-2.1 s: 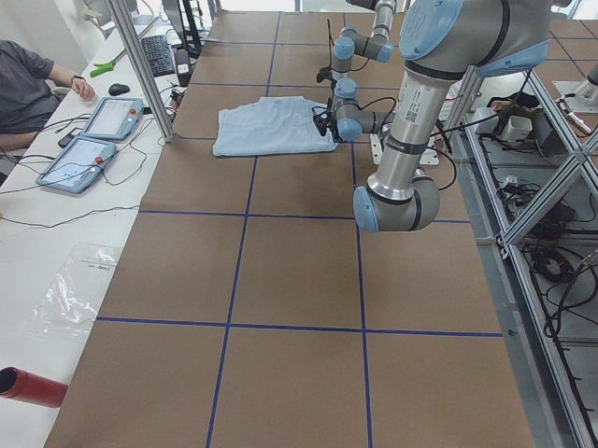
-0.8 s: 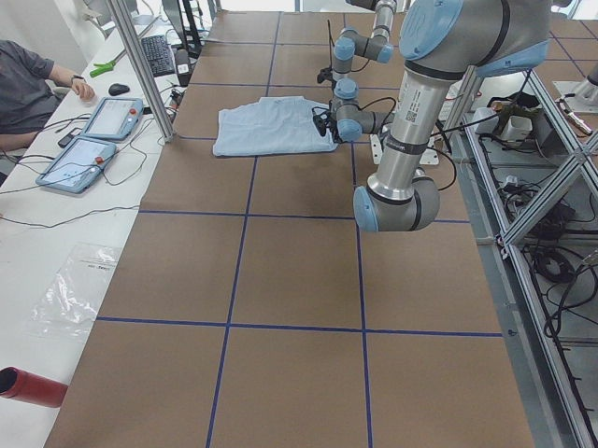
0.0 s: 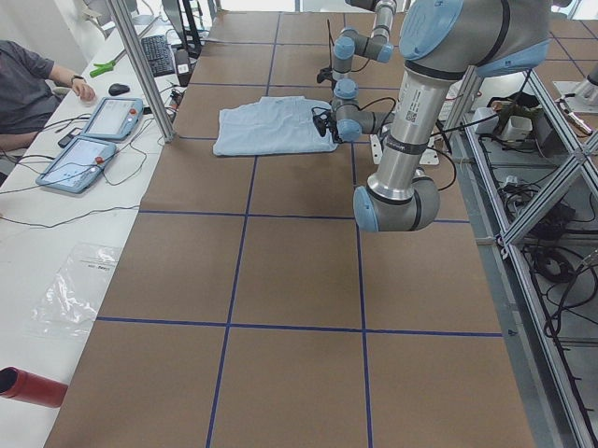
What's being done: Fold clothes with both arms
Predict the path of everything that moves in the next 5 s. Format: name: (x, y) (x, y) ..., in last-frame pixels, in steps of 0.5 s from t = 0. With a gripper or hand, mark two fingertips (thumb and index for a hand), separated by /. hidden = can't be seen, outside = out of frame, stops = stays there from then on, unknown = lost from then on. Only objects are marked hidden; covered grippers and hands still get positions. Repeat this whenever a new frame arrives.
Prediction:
light blue shirt: (276, 127) (276, 126) (286, 126) (297, 127) (307, 127) (304, 127) (298, 127) (294, 127) (291, 127) stops
robot's left gripper: (334, 142)/(334, 142) (335, 139)/(334, 139) (341, 129)/(341, 129) (358, 122)/(358, 122) (369, 117)/(368, 117) (347, 122)/(347, 121) (311, 120)/(311, 119) (288, 124)/(288, 124) (277, 122)/(277, 122) (270, 129)/(270, 128) (268, 136)/(268, 135)
robot's right gripper: (338, 113)/(338, 113) (336, 111)/(336, 110) (337, 105)/(338, 105) (354, 98)/(355, 98) (366, 91)/(366, 91) (341, 90)/(341, 89) (313, 90)/(313, 90) (291, 92)/(291, 92) (278, 94)/(278, 94) (269, 101)/(269, 101) (265, 105)/(266, 104)

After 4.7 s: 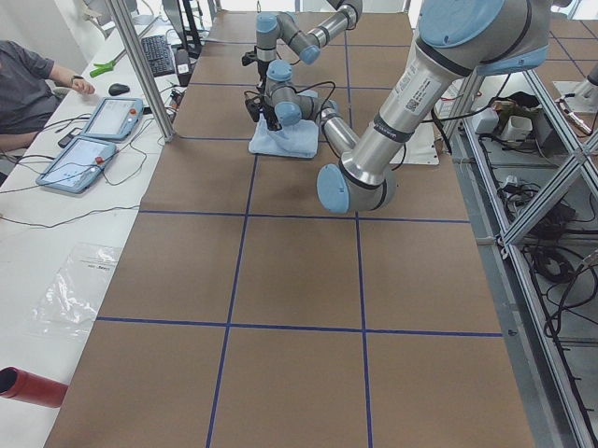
hand on the left: outside outside outside outside (53, 96)/(58, 100) (55, 90)/(63, 96) (57, 84)/(68, 92) (58, 81)/(70, 89) (57, 84)/(69, 90) stops
hand on the right: (79, 91)/(89, 94) (78, 93)/(85, 98) (77, 97)/(83, 102) (72, 101)/(77, 107) (59, 106)/(63, 114) stops
robot's left gripper: (269, 133)/(269, 133) (268, 136)/(268, 136) (263, 141)/(259, 134) (251, 154)/(242, 137) (238, 167)/(236, 147) (212, 197)/(219, 177) (208, 256)/(226, 234) (219, 286)/(237, 261) (241, 321)/(253, 292) (258, 324)/(266, 292) (261, 322)/(270, 290)
robot's right gripper: (267, 103)/(267, 103) (265, 105)/(266, 105) (260, 106)/(267, 101) (251, 96)/(262, 89) (247, 62)/(252, 53) (263, 33)/(262, 24) (282, 15)/(280, 8) (295, 11)/(294, 5) (296, 9)/(297, 2) stops

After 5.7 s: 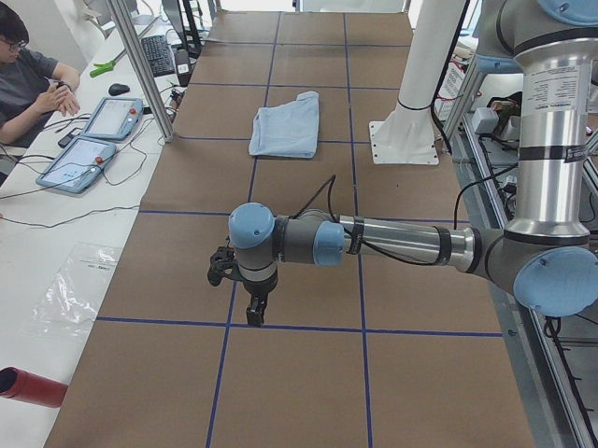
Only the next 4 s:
hand on the left: (56, 84)/(67, 91) (58, 83)/(69, 90) (61, 85)/(72, 92) (64, 89)/(74, 96) (66, 97)/(76, 102) (66, 102)/(76, 106) stops
robot's right gripper: (295, 7)/(297, 0) (300, 7)/(303, 0) (300, 7)/outside (302, 8)/(305, 0) (308, 7)/outside stops

